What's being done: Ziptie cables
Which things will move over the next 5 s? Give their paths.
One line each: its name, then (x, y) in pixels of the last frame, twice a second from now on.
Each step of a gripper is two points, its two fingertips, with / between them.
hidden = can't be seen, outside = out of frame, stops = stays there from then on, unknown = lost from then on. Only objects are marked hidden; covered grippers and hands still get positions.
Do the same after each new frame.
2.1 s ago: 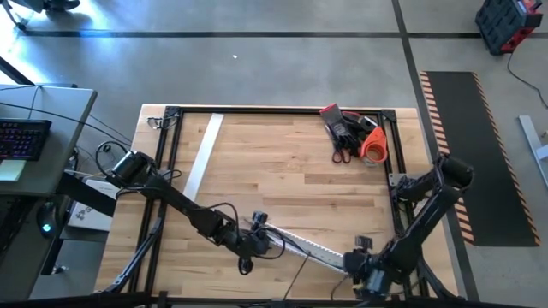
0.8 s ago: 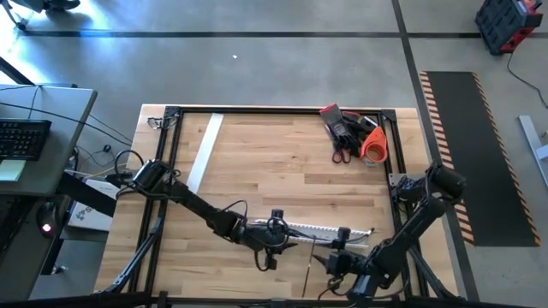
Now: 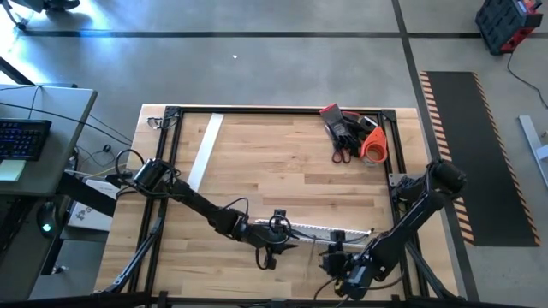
black zip tie: (310, 258) (310, 260) (312, 262) (316, 256) (318, 249) (318, 246) (321, 246) (320, 246) (320, 246) (321, 248) (322, 256)
robot's left gripper: (299, 240)/(298, 245) (301, 244)/(300, 249) (301, 249)/(300, 254) (301, 246)/(301, 252) (302, 241)/(301, 246) (302, 239)/(302, 245) (312, 244)/(311, 249) (317, 237)/(316, 242) (319, 242)/(318, 245) stops
robot's right gripper: (320, 265)/(320, 256) (314, 250)/(316, 241) (310, 256)/(310, 249) (313, 247)/(313, 247) (314, 242)/(314, 242) (315, 245)/(315, 245) (319, 245)/(319, 245) (319, 243)/(319, 243) (318, 242)/(318, 242) (318, 242)/(318, 242) (329, 257)/(331, 248)

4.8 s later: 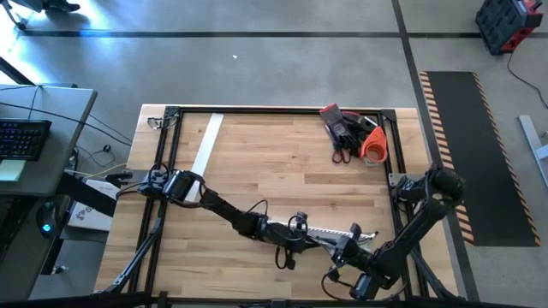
black zip tie: (324, 249) (319, 266) (319, 265) (319, 264) (319, 262) (319, 259) (313, 269) (315, 270) (316, 266) (317, 256) (317, 254)
robot's right gripper: (321, 243)/(323, 240) (333, 263)/(331, 252) (323, 272)/(318, 263) (319, 277)/(315, 272) (317, 279)/(315, 276) (323, 276)/(323, 276) (323, 270)/(323, 270) (316, 277)/(314, 268) (313, 274)/(312, 268) (313, 262)/(313, 262) (316, 261)/(316, 261)

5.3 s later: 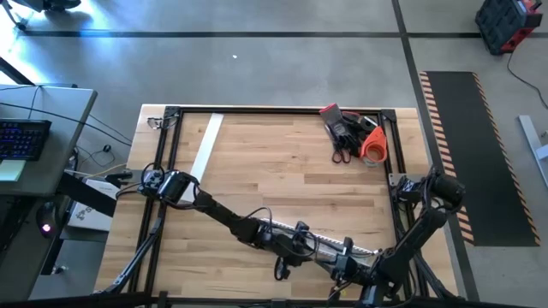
white slotted duct with cables: (319, 245) (319, 245) (319, 245) (319, 245) (319, 245) (319, 243) (318, 238) (316, 233) stops
robot's left gripper: (316, 253)/(313, 258) (318, 255)/(317, 261) (319, 249)/(318, 254) (319, 252)/(319, 253) (319, 259)/(319, 259) (317, 256)/(317, 256) (316, 248)/(316, 248) (317, 248)/(317, 248) (309, 240)/(308, 247) (318, 238)/(318, 239) (319, 241)/(319, 241)

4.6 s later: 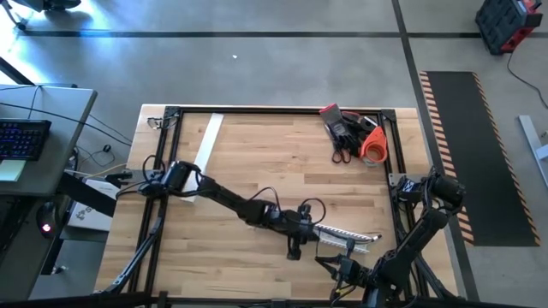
robot's left gripper: (319, 241)/(319, 241) (319, 239)/(319, 240) (318, 241)/(318, 241) (317, 235)/(317, 235) (318, 230)/(318, 230) (323, 229)/(323, 229) (320, 227)/(320, 227) (318, 225)/(318, 225) (315, 223)/(315, 223) stops
robot's right gripper: (315, 258)/(315, 258) (315, 259)/(315, 259) (315, 259)/(315, 259) (315, 260)/(315, 260) (316, 269)/(316, 269) (316, 269)/(316, 269) (316, 271)/(316, 271) (311, 266)/(311, 266) (309, 273)/(309, 273) (310, 275)/(310, 275) (309, 280)/(309, 280)

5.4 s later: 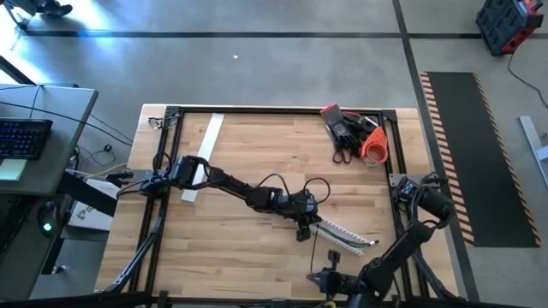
white slotted duct with cables: (321, 228) (319, 231) (316, 233) (313, 235) (310, 237) stops
black zip tie: (313, 251) (311, 250) (309, 251) (306, 252) (303, 254) (289, 266) (309, 268) stops
flat white duct cover: (203, 157) (203, 157) (203, 157) (203, 157) (203, 157) (203, 157) (203, 157) (203, 157) (212, 161) (232, 174) (249, 190)
robot's left gripper: (313, 223)/(313, 223) (316, 225)/(316, 225) (308, 232)/(308, 232) (309, 233)/(309, 233) (297, 212)/(297, 213) (275, 208)/(275, 213) (275, 232)/(275, 237) (217, 168)/(224, 174) (203, 159)/(212, 161) (240, 186)/(243, 190) (232, 166)/(235, 168)
robot's right gripper: (307, 276)/(307, 276) (306, 273)/(306, 273) (306, 273)/(306, 273) (306, 273)/(306, 273) (306, 273)/(306, 272) (318, 289)/(318, 276) (333, 265)/(335, 255) (326, 270)/(327, 260) (324, 267)/(325, 257) (323, 267)/(325, 258) (316, 258)/(318, 248)

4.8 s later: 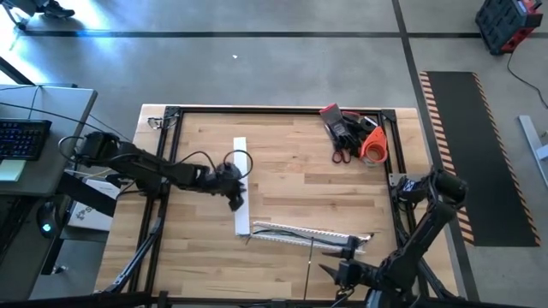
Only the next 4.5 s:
flat white duct cover: (241, 186) (260, 196) (278, 207) (293, 215) (288, 198) (285, 186) (289, 186) (294, 188) (304, 188) (307, 208)
robot's left gripper: (244, 186)/(246, 190) (231, 158)/(231, 158) (285, 178)/(285, 178) (248, 188)/(248, 188) (246, 194)/(246, 194) (247, 183)/(247, 183) (247, 182)/(247, 182) (252, 185)/(252, 185) (258, 180)/(258, 180) (256, 176)/(256, 176)
robot's right gripper: (319, 263)/(322, 254) (313, 257)/(316, 248) (308, 254)/(310, 244) (291, 221)/(289, 207) (288, 205)/(286, 191) (274, 192)/(271, 178) (276, 198)/(272, 182) (275, 195)/(275, 185) (288, 194)/(289, 184) (286, 209)/(288, 198)

